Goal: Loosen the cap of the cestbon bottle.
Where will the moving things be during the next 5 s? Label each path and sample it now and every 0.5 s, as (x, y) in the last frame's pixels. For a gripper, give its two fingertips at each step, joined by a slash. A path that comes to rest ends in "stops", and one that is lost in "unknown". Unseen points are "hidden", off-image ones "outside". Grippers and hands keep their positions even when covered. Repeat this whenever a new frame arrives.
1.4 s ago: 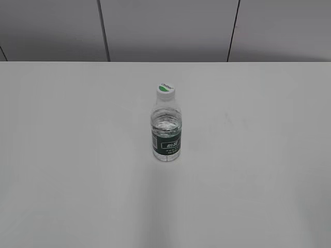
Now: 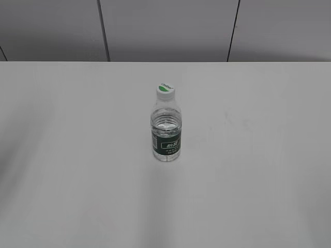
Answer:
clear water bottle with green label: (166, 126) (166, 126) (166, 126) (166, 126) (166, 126) (166, 126) (166, 126) (166, 126) (168, 125) (171, 126) (189, 141)
white and green bottle cap: (165, 90) (165, 90) (165, 90) (165, 90) (165, 90) (165, 90) (165, 90) (165, 90) (168, 90) (171, 91) (192, 107)
robot's left gripper: outside (36, 80)/(50, 85) (51, 84)/(65, 87) (66, 67)/(78, 69) (103, 98)/(122, 112) (118, 118)/(136, 133) (136, 120)/(155, 138) (149, 113)/(167, 130) (164, 112)/(182, 129) (184, 103)/(200, 116) (199, 116)/(211, 134)

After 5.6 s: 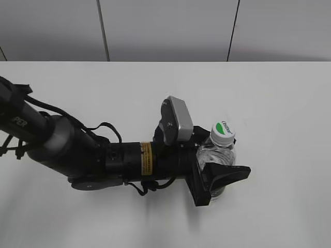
clear water bottle with green label: (216, 164) (211, 157) (210, 156) (212, 158) stops
white and green bottle cap: (223, 132) (216, 124) (214, 123) (216, 126) (217, 127) stops
robot's left gripper: (238, 140)/(250, 165) (227, 132)/(243, 153) (228, 133)/(243, 153) (232, 138)/(246, 160) stops
robot's right gripper: outside outside outside outside (262, 93)/(285, 85) (198, 106)/(222, 95) (211, 120)/(234, 110) (209, 127)/(232, 118) (214, 128)/(226, 120) (222, 131)/(217, 118) (214, 127)/(226, 101)

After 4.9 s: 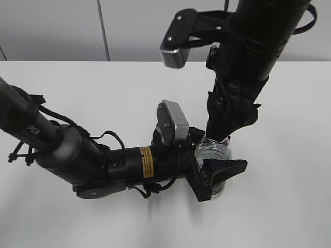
robot's right gripper: (217, 132)/(220, 105) (209, 116)/(238, 107) (210, 128)/(232, 120) (225, 129)/(218, 115) (221, 131)/(213, 117) (214, 124)/(212, 99) (205, 109)/(234, 103) (210, 121)/(238, 113) (212, 124)/(229, 119) (215, 127)/(224, 117) (223, 129)/(216, 115)

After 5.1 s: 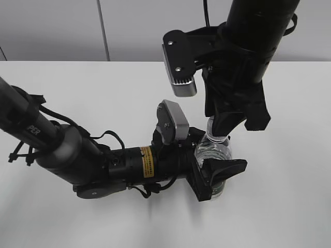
clear water bottle with green label: (213, 160) (213, 160) (213, 160) (213, 160) (213, 160) (213, 159) (209, 159) (191, 162) (188, 164) (197, 166) (197, 166)
white and green bottle cap: (218, 127) (221, 120) (241, 114) (322, 131) (304, 183) stops
robot's left gripper: (233, 139)/(247, 161) (233, 138)/(247, 161) (233, 138)/(247, 161) (233, 138)/(247, 161) (233, 138)/(247, 161) (231, 139)/(247, 165) (216, 138)/(231, 163) (185, 143)/(198, 169) (183, 143)/(196, 169) (206, 132)/(221, 160) (206, 133)/(221, 159)
robot's right gripper: (223, 129)/(216, 115) (226, 127)/(217, 113) (232, 115)/(228, 100) (309, 136)/(323, 134) (295, 185)/(311, 184) (285, 187)/(316, 186) (286, 188)/(316, 187) (285, 187)/(314, 187) (286, 180)/(315, 181) stops

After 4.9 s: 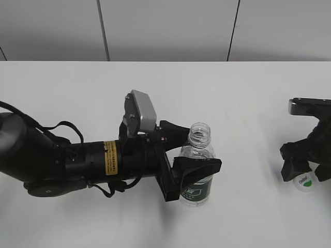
robot's left gripper: (206, 133)/(221, 160) (206, 123)/(221, 151) (206, 96)/(223, 125) (148, 47)/(172, 69) outside/(19, 61) outside outside stops
robot's right gripper: (286, 181)/(315, 181) (286, 182)/(315, 182) (286, 182)/(315, 182) (289, 173)/(318, 173) (300, 160)/outside outside outside outside stops

